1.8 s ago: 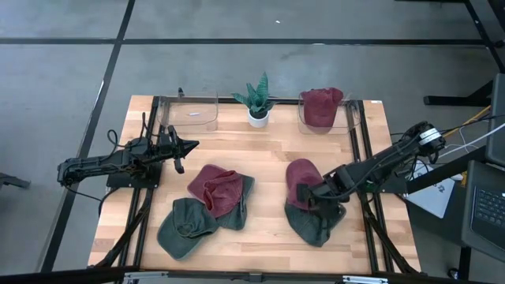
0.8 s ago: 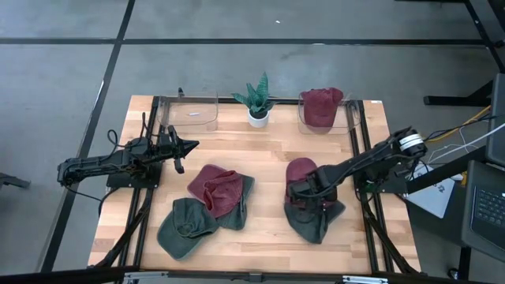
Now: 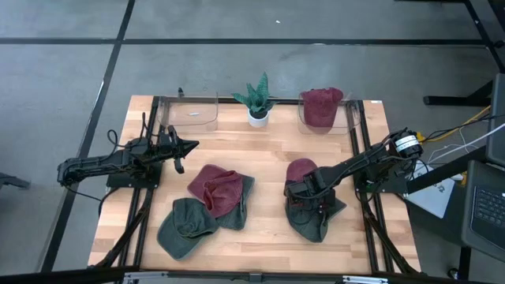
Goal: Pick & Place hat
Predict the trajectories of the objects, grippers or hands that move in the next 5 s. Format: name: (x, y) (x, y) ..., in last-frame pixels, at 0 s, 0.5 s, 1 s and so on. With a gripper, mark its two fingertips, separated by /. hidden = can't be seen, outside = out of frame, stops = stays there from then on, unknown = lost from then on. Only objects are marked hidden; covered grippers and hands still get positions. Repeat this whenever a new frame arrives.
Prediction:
maroon baseball cap: (308, 185) (308, 185) (305, 185) (299, 187) (295, 189) (292, 189) (284, 196) (259, 193) (242, 178) (238, 159) (246, 135)
robot's right gripper: (305, 199)/(302, 198) (304, 198)/(302, 197) (301, 195)/(300, 195) (292, 196)/(292, 196) (287, 198)/(287, 198) (286, 195)/(286, 195) (276, 196)/(276, 195) (261, 185)/(260, 184) (246, 170)/(246, 169) (245, 148)/(245, 148) (251, 126)/(251, 126)

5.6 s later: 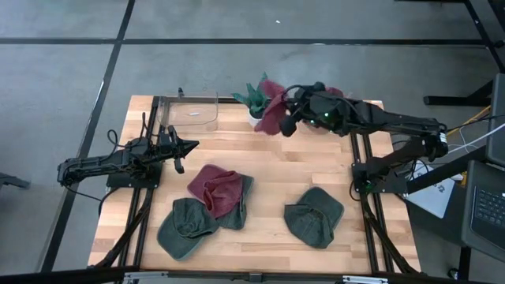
maroon baseball cap: (273, 108) (307, 97) (329, 93) (335, 95) (337, 97) (333, 102) (329, 103) (326, 103) (324, 102) stops
robot's right gripper: (284, 98)/(284, 98) (319, 88)/(319, 88) (348, 85)/(348, 85) (359, 84)/(359, 84) (355, 95)/(355, 95) (345, 103)/(345, 103) (341, 108)/(341, 108) (336, 109)/(336, 109) (331, 109)/(331, 109) (325, 106)/(329, 106) (329, 93)/(338, 93)

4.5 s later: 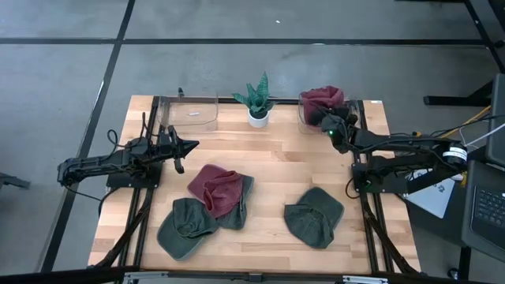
robot's right gripper: (325, 105)/(329, 106) (329, 93)/(338, 92) (315, 105)/(316, 105) (315, 103)/(315, 103) (320, 95)/(320, 95) (314, 98)/(314, 98) (318, 92)/(318, 92) (305, 113)/(305, 112) (295, 145)/(296, 141) (297, 184)/(297, 174) (307, 226)/(308, 215)

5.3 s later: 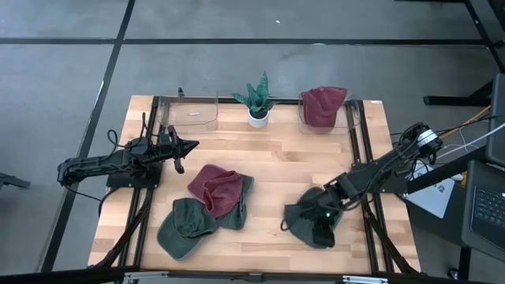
dark green baseball cap: (314, 218) (314, 218) (314, 218) (314, 218) (310, 226) (306, 234) (294, 246) (281, 257) (273, 266) (266, 252) (245, 218)
robot's right gripper: (314, 243)/(314, 231) (336, 251)/(327, 238) (338, 245)/(327, 235) (331, 241)/(321, 232) (329, 236)/(326, 233) (325, 243)/(324, 243) (313, 263)/(312, 262) (295, 269)/(294, 268) (282, 263)/(281, 263) (270, 246)/(270, 246) (251, 210)/(251, 209)

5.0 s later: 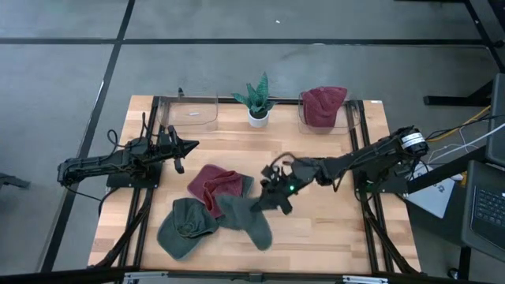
dark green baseball cap: (245, 218) (227, 198) (225, 204) (223, 209) (231, 209) (236, 212) stops
robot's right gripper: (251, 210)/(251, 209) (232, 187)/(232, 187) (224, 197)/(224, 197) (228, 200)/(228, 200) (240, 197)/(241, 196) (249, 202)/(250, 200) (266, 194)/(267, 189) (268, 182)/(267, 175) (253, 172)/(250, 165) (244, 187)/(241, 181) (247, 193)/(244, 186)

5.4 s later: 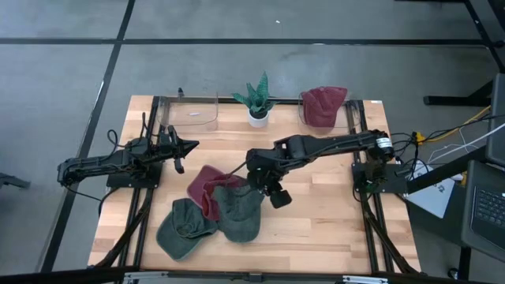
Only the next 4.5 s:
dark green baseball cap: (238, 213) (238, 213) (238, 213) (238, 213) (238, 213) (238, 213) (238, 213) (239, 211) (240, 205) (241, 200)
maroon baseball cap: (214, 191) (214, 191) (214, 191) (214, 191) (214, 191) (214, 191) (213, 191) (213, 187) (219, 174) (225, 163)
robot's right gripper: (261, 194)/(257, 187) (276, 192)/(274, 184) (273, 188)/(272, 180) (252, 185)/(251, 178) (235, 179)/(236, 172) (235, 182)/(236, 176) (235, 178)/(235, 177) (228, 173)/(228, 173) (228, 157)/(228, 157) (241, 141)/(241, 141)

